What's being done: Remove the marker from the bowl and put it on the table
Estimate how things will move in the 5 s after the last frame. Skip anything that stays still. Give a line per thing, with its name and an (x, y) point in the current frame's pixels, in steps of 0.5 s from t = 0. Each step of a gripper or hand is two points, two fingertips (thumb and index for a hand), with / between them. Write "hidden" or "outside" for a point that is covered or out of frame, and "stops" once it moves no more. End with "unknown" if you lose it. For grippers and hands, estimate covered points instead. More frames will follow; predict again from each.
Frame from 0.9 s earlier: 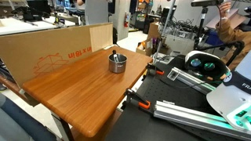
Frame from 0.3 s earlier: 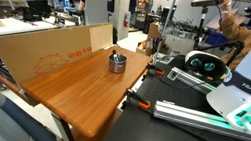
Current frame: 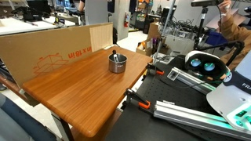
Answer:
operator's hand: (223, 3)/(228, 2) (216, 8)/(221, 7) (208, 15)/(212, 14) (203, 19)/(202, 20) (199, 24)/(195, 24) (196, 27)/(192, 28) (194, 28)/(190, 29) (193, 27)/(189, 29) stops
gripper: (131, 12)/(113, 12) (131, 17)/(114, 18) (133, 27)/(117, 28) (133, 36)/(118, 38) (133, 42)/(119, 43) (130, 47)/(116, 48) (128, 54)/(114, 56) (124, 52)/(109, 53) (124, 50)/(109, 51) (121, 53)/(111, 54) (117, 52)/(114, 53)

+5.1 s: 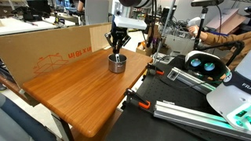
black and white marker: (118, 58) (115, 55) (120, 52) (126, 50) (132, 47) (133, 53) (132, 58) stops
operator's hand: (193, 27)/(188, 28) (194, 20)/(189, 22) (191, 24)/(186, 26) (188, 28)/(183, 30) (184, 32)/(180, 34) (180, 37)/(175, 39) (178, 40)/(174, 42) (178, 40)/(174, 42) (178, 39)/(174, 41) (179, 36)/(175, 38) (184, 25)/(179, 27)
gripper: (117, 52)/(114, 53) (116, 50)/(113, 50) (113, 34)/(110, 33) (126, 32)/(123, 32) (133, 41)/(130, 40) (132, 47)/(130, 47) (130, 55)/(128, 55) (130, 55)/(127, 55) (131, 55)/(122, 55) (132, 54)/(120, 54) (125, 46)/(114, 46)

